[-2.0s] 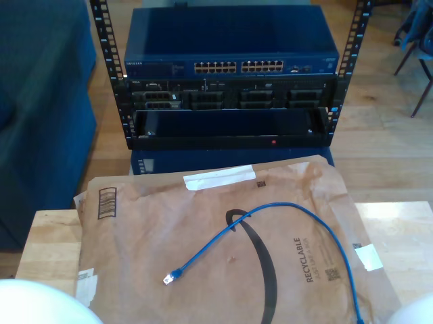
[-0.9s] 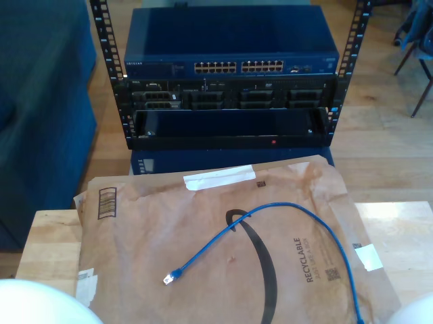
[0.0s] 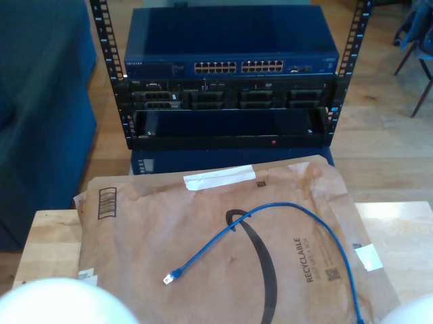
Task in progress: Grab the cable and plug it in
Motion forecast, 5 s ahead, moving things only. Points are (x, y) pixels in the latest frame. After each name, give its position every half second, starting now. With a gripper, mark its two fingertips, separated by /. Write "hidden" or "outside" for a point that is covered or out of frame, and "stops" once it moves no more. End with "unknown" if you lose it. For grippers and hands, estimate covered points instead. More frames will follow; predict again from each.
robot's left gripper: outside outside outside outside outside/(3, 273) (5, 314)/(26, 267) (57, 306)/(73, 264) (60, 310)/(74, 268) (61, 316)/(75, 275) stops
robot's right gripper: outside outside outside (399, 180)/(426, 225) (315, 178)/(342, 221) (253, 175)/(286, 211) (206, 200)/(239, 232) (191, 227)/(219, 261) (183, 249)/(209, 279) (187, 257)/(202, 275) (193, 265)/(195, 268)

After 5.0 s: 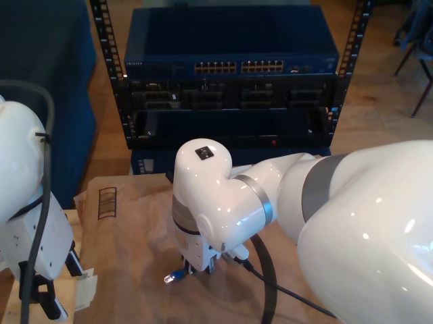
blue ethernet cable: (286, 207) (366, 204) (387, 185) (380, 179) (379, 168) (381, 170) (376, 168) (372, 168) (370, 169) (368, 170) (365, 170)
robot's left gripper: (60, 314)/(75, 273) (98, 263)/(107, 223) (183, 184)/(188, 146) (233, 139)/(236, 96) (256, 98)/(259, 52) (253, 77)/(257, 38) (252, 76)/(257, 37) (253, 76)/(257, 38) (254, 73)/(258, 44) (254, 66)/(255, 49) (254, 61)/(255, 52)
robot's right gripper: (193, 265)/(195, 268) (254, 203)/(255, 207) (295, 134)/(296, 137) (298, 90)/(298, 93) (301, 66)/(301, 70) (301, 77)/(301, 80) (298, 72)/(298, 75) (294, 70)/(294, 73) (287, 71)/(287, 74) (287, 73)/(286, 76) (283, 73)/(283, 77)

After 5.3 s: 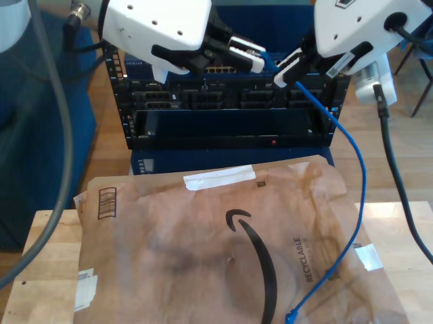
blue ethernet cable: (363, 170) (334, 169) (340, 169) (334, 167) (344, 165) (348, 160) (348, 156) (352, 153) (355, 150) (347, 155) (354, 153)
robot's left gripper: (257, 63)/(258, 58) (242, 51)/(243, 46) (238, 46)/(238, 43) (215, 46)/(217, 44) (208, 36)/(211, 36) (204, 29)/(208, 29) (202, 22)/(207, 23) (201, 17)/(206, 18) (196, 12)/(201, 13) stops
robot's right gripper: (282, 74)/(282, 78) (291, 48)/(292, 94) (294, 24)/(304, 82) outside/(326, 65) outside/(292, 61) outside/(282, 56) outside/(245, 58) outside/(220, 52) outside/(208, 45) outside/(211, 35) (212, 3)/(211, 31)

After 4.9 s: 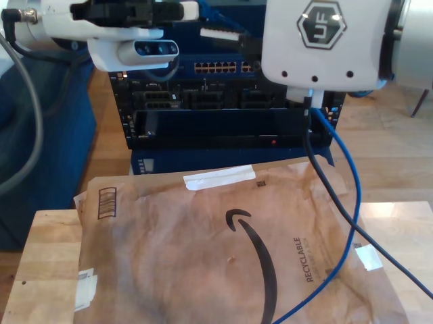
blue ethernet cable: (348, 155) (370, 148) (390, 146) (409, 146) (426, 150) (426, 181) (425, 199) (425, 210) (425, 198) (425, 191) (425, 190)
robot's left gripper: (194, 15)/(200, 16) (182, 8)/(197, 10) outside (66, 76)/(63, 66) outside outside outside outside outside outside outside
robot's right gripper: (212, 1)/(211, 32) (210, 10)/(209, 21) outside outside/(369, 7) (416, 126)/(415, 132) (420, 157)/(419, 161) (386, 179)/(385, 183) (385, 195)/(385, 200) (381, 188)/(381, 193) (379, 153)/(379, 158) (368, 141)/(369, 146)

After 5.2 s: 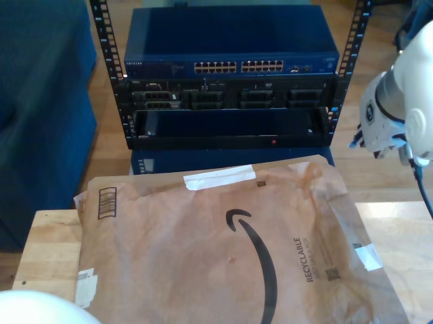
blue ethernet cable: (425, 189) (413, 175) (399, 177) (379, 190) (362, 187) (353, 178) (357, 171) (357, 169) (355, 168) (352, 167) (351, 167)
robot's right gripper: (367, 137)/(368, 142) (310, 92)/(311, 97) (266, 78)/(266, 84) (259, 105)/(259, 111) (250, 97)/(250, 102) (267, 92)/(266, 96) (280, 88)/(280, 92) (281, 80)/(281, 84) (287, 72)/(286, 75) (284, 74)/(284, 78) (282, 73)/(281, 77)

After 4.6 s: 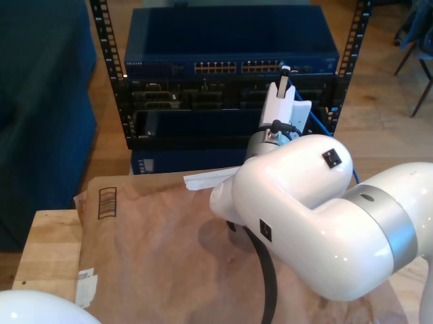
robot's right gripper: (284, 74)/(283, 77) (283, 73)/(282, 77) (283, 73)/(282, 77) (279, 73)/(279, 76) (277, 70)/(276, 75) (275, 76)/(273, 90) (287, 73)/(288, 113) (430, 115)/outside outside outside outside

